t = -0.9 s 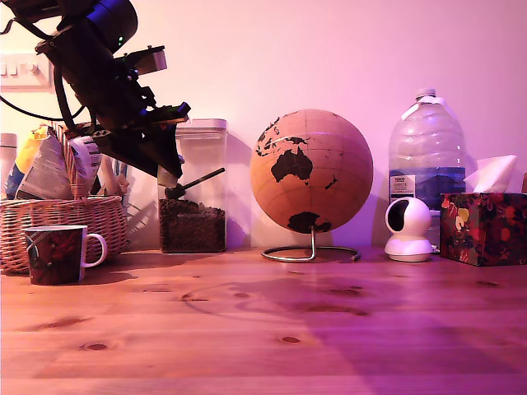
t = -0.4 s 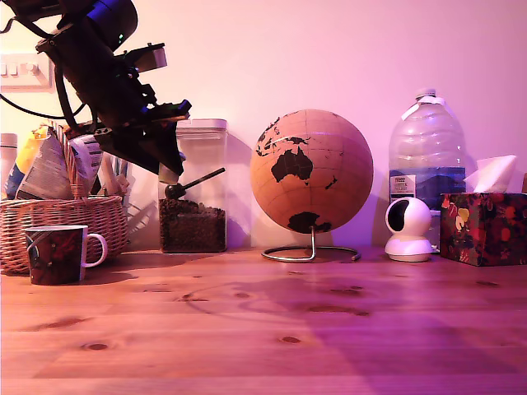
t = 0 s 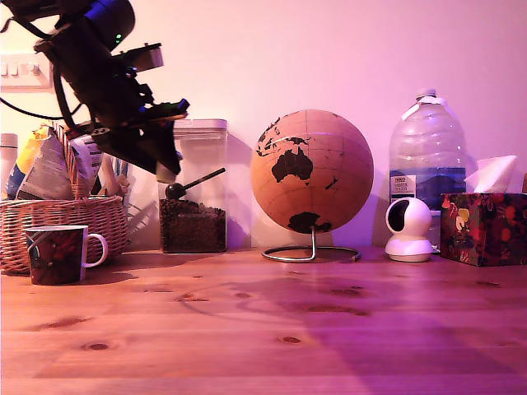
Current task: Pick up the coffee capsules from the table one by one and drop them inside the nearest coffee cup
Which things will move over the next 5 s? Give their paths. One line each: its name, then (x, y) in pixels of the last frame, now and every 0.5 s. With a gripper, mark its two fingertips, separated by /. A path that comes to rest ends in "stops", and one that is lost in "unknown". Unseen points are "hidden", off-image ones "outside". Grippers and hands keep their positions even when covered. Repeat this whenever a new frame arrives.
coffee capsule: (166, 172) (125, 157) (77, 146) (46, 165) (14, 184) (25, 175) (41, 178) (53, 184) (57, 204) (53, 214) (52, 215)
gripper: (158, 172)/(173, 170) (122, 158)/(138, 156) (75, 148)/(92, 145) outside/(12, 157) outside/(10, 173) (15, 158)/(34, 155) (36, 188)/(54, 185) (49, 190)/(66, 187) (53, 195)/(70, 192) (46, 216)/(64, 213) (45, 216)/(62, 214)

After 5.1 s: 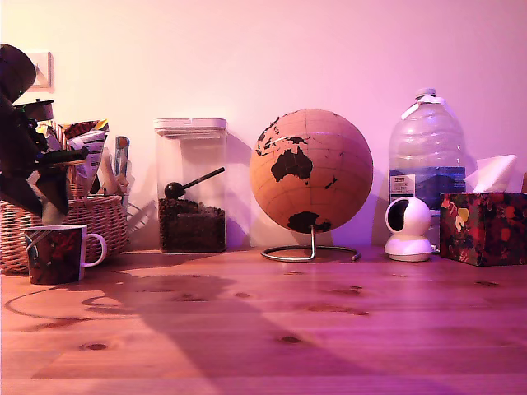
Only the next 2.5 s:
gripper: (42, 215)/(62, 212) (24, 214)/(71, 208) (27, 135)/(41, 133) (8, 158)/(9, 158) outside outside

